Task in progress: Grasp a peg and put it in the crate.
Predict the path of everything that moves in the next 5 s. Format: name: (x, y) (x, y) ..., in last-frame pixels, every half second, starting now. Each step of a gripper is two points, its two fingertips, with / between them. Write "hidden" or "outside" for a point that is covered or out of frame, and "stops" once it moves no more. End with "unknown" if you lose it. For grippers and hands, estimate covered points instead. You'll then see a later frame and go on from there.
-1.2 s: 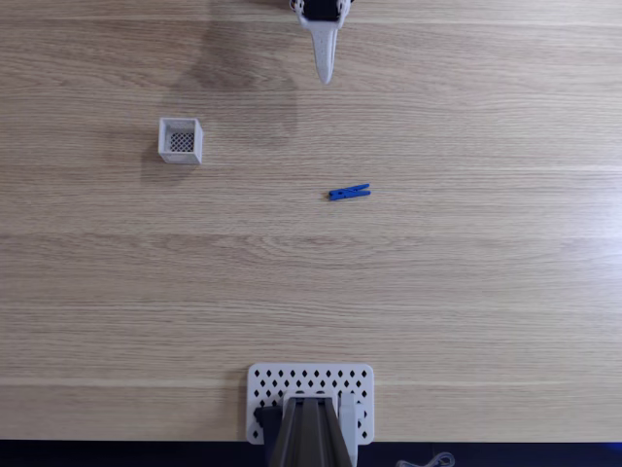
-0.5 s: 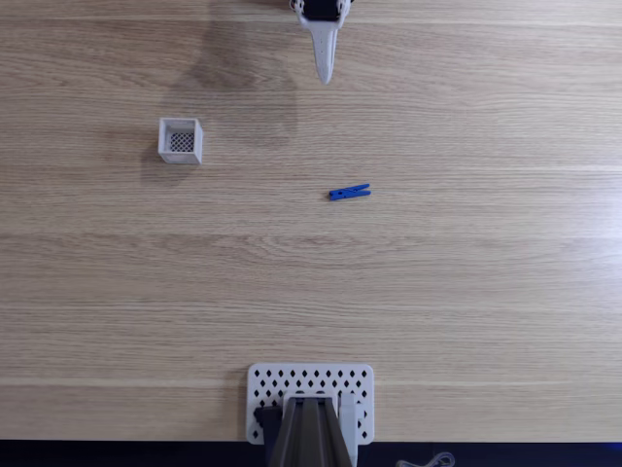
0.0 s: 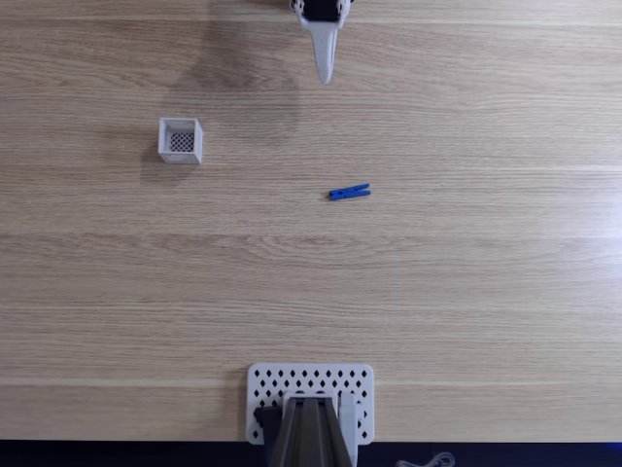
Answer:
blue clothes peg: (350, 193) (350, 193) (350, 193) (350, 193) (350, 193) (348, 183) (293, 136) (208, 116) (166, 122) (165, 128) (172, 136)
gripper: (329, 81)/(329, 81) (327, 79)/(327, 80) (346, 122)/(346, 123) (355, 174)/(355, 184) (354, 181)/(354, 197) (353, 179)/(354, 183) (310, 129)/(312, 132) (211, 112)/(214, 114) (166, 119)/(168, 122) (174, 126)/(177, 128) (174, 127)/(188, 141)

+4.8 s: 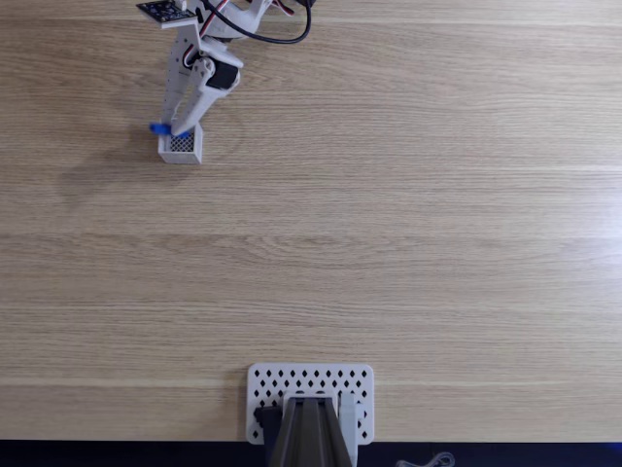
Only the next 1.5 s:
blue clothes peg: (169, 130) (177, 145) stops
gripper: (175, 126)/(178, 129) (173, 127)/(185, 138) (187, 125)/(187, 125) (287, 94)/(287, 94)

